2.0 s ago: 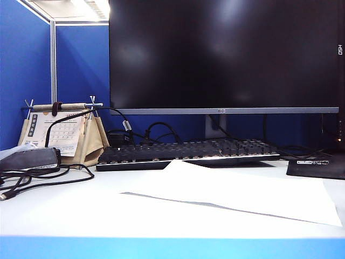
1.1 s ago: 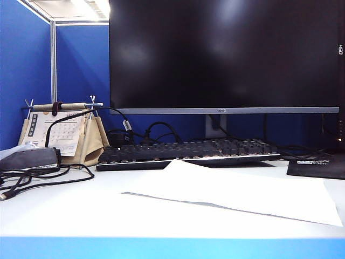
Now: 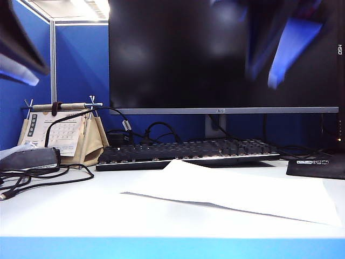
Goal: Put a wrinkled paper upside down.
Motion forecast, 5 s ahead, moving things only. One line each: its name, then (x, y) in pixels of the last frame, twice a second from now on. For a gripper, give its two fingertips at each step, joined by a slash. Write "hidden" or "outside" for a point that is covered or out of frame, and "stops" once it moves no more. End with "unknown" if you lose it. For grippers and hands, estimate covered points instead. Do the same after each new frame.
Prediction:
wrinkled white paper: (237, 191) (237, 191) (237, 191) (237, 191) (237, 191) (234, 189) (229, 185) (228, 180) (212, 157) (173, 103) (151, 34)
left gripper: (47, 71)/(37, 82) (57, 58)/(46, 69) (59, 56)/(48, 66) (60, 55)/(50, 65) (64, 47)/(53, 58) (66, 43)/(55, 54) (67, 37)/(56, 49) (67, 28)/(58, 39) (67, 28)/(58, 39) (70, 22)/(60, 34) (71, 21)/(61, 32)
right gripper: (250, 78)/(272, 87) (209, 183)/(229, 161) (191, 210)/(212, 175) (184, 218)/(208, 184) (215, 212)/(237, 182) (231, 208)/(247, 186) (229, 202)/(236, 193) (229, 193)/(232, 190) (215, 145)/(218, 144) (183, 75)/(186, 76) outside

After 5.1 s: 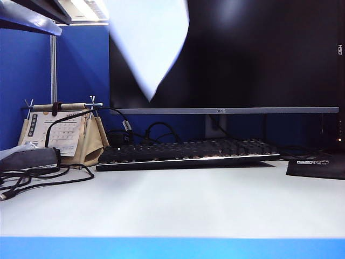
wrinkled white paper: (148, 24) (195, 62) (232, 135) (268, 145) (280, 191) (234, 200) (191, 205) (184, 205) stops
left gripper: (71, 21)/(61, 32) (72, 17)/(63, 28) (73, 12)/(64, 23) (73, 12)/(64, 23) (74, 12)/(65, 23) (74, 13)/(65, 24) (75, 14)/(66, 25) (71, 34)/(61, 45) (59, 84)/(48, 93) (43, 132)/(30, 139) (16, 163)/(4, 173)
right gripper: outside outside (271, 86)/(275, 89) (317, 109)/(319, 112) (331, 149)/(334, 152) (307, 161)/(315, 166) (293, 154)/(306, 163) (296, 140)/(308, 151) outside outside outside

